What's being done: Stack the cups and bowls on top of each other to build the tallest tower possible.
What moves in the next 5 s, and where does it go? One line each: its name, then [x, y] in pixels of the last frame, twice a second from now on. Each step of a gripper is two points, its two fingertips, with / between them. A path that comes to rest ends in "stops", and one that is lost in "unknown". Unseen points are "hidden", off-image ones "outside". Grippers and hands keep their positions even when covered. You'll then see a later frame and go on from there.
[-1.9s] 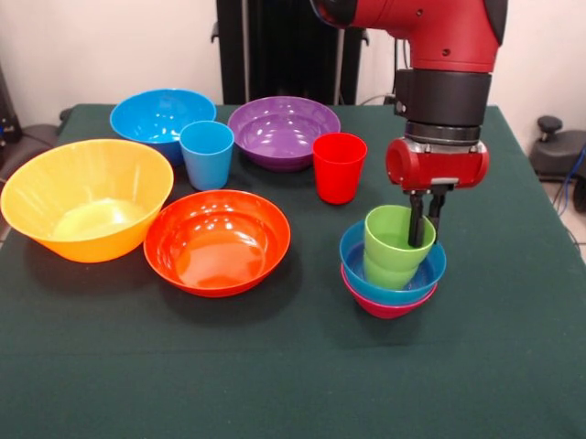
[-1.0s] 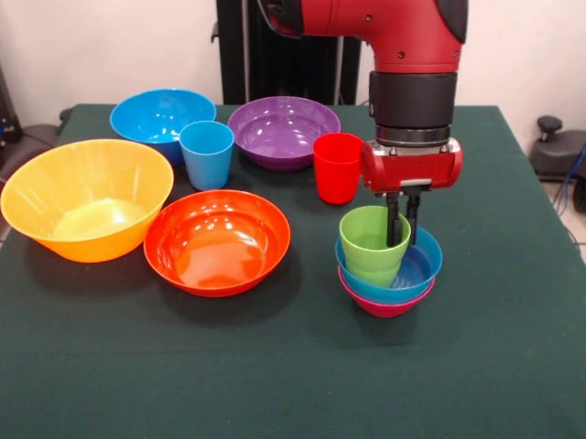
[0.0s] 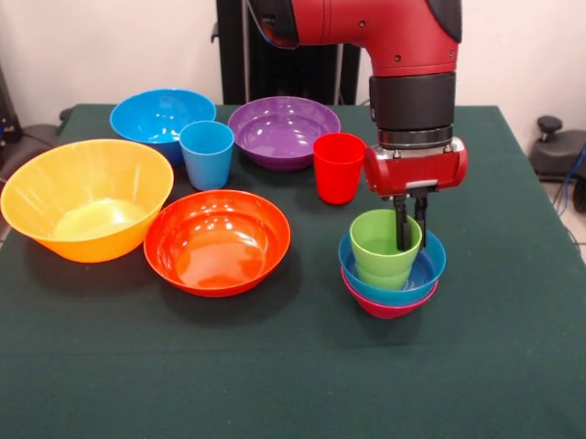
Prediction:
green cup: [385, 250] [395, 249] [407, 249] [421, 248] [444, 232] [439, 234] [405, 240] [388, 245] [390, 246] [394, 247] [396, 247]
small blue bowl: [392, 262] [392, 262] [394, 262] [403, 263] [430, 254] [423, 258] [407, 264] [400, 268] stops
pink bowl: [389, 282] [389, 282] [391, 282] [400, 283] [420, 274] [414, 278] [401, 283] [396, 286] stops
gripper: [416, 247]/[416, 247] [424, 246]/[424, 246] [435, 245]/[435, 245] [465, 244]/[439, 249] [469, 243]/[461, 244] [464, 242]/[460, 243] [442, 238]/[442, 238] [443, 235]/[409, 240] [452, 236]/[417, 242] [462, 236]/[428, 242] [463, 236]/[429, 242]

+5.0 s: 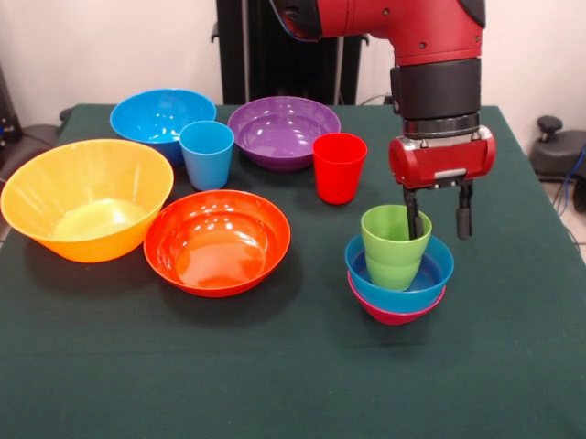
green cup: [396, 247] [396, 247] [396, 247] [397, 247] [400, 247] [406, 248] stops
gripper: [463, 236]/[429, 242] [463, 236]/[429, 243] [463, 236]/[428, 242] [464, 236]/[430, 242] [468, 235]/[434, 242] [475, 234]/[441, 241] [474, 222]/[441, 229] [446, 148]/[414, 153] [416, 87]/[380, 89] [410, 59]/[369, 59] [418, 108]/[378, 109]

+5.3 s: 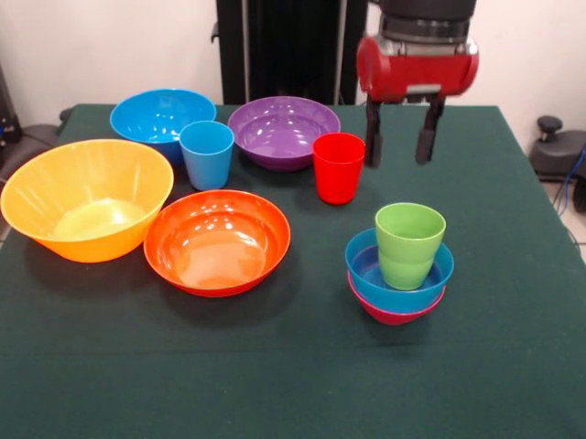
gripper: [421, 161]/[384, 164] [422, 192]/[388, 197] [420, 206]/[388, 211] [407, 207]/[375, 211] [389, 207]/[357, 211] [399, 231]/[368, 236] [405, 238]/[375, 243] [402, 237]/[371, 242] [386, 227]/[352, 231] [397, 239]/[361, 242] [413, 259]/[378, 262]

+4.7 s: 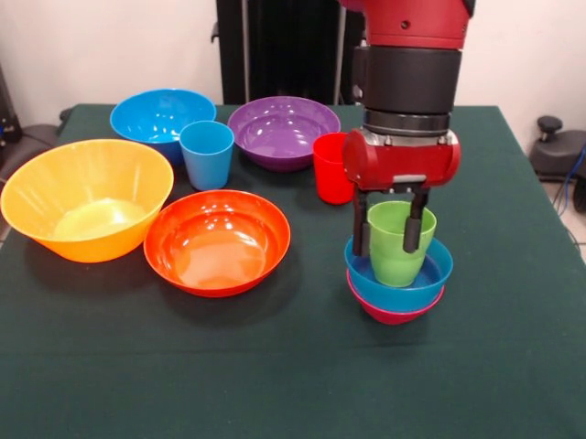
gripper: [405, 247]/[369, 250] [411, 260]/[375, 263] [392, 244]/[353, 246] [394, 232]/[352, 234] [388, 214]/[350, 216] [390, 208]/[354, 211] [397, 214]/[362, 218] [396, 220]/[362, 224] [394, 226]/[360, 230] [391, 240]/[357, 244] [397, 247]/[364, 252]

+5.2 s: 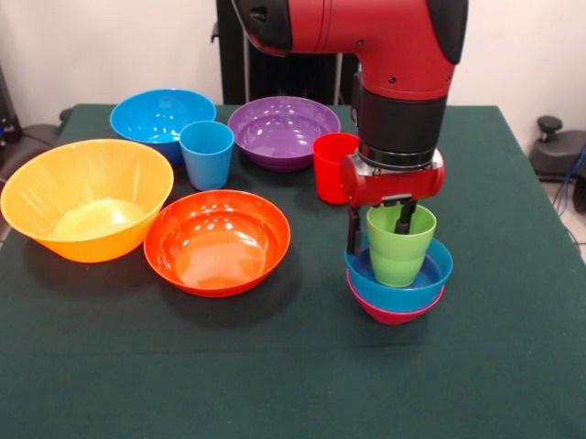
gripper: [398, 247]/[365, 252] [398, 247]/[365, 251] [395, 246]/[362, 251] [395, 253]/[362, 257] [396, 258]/[361, 261] [392, 258]/[357, 262] [386, 243]/[349, 247] [407, 217]/[368, 221] [416, 160]/[374, 164] [315, 121]/[267, 125] [218, 144]/[169, 147]

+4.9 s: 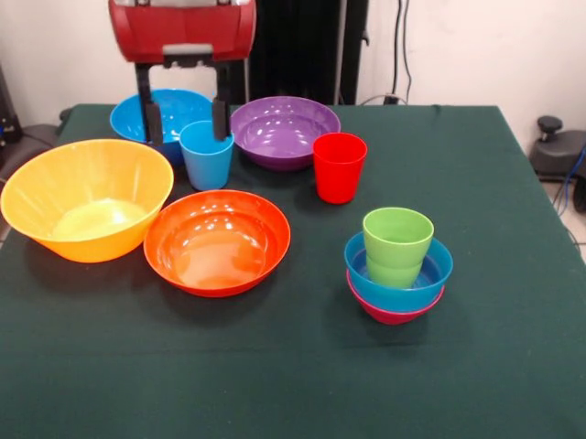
gripper: [238, 127]/[190, 131] [238, 169]/[192, 173] [274, 197]/[233, 206] [289, 215]/[251, 226] [301, 212]/[266, 223] [286, 215]/[254, 225] [271, 218]/[244, 227] [245, 215]/[214, 223] [253, 208]/[221, 216] [300, 194]/[271, 204] [316, 198]/[289, 209]

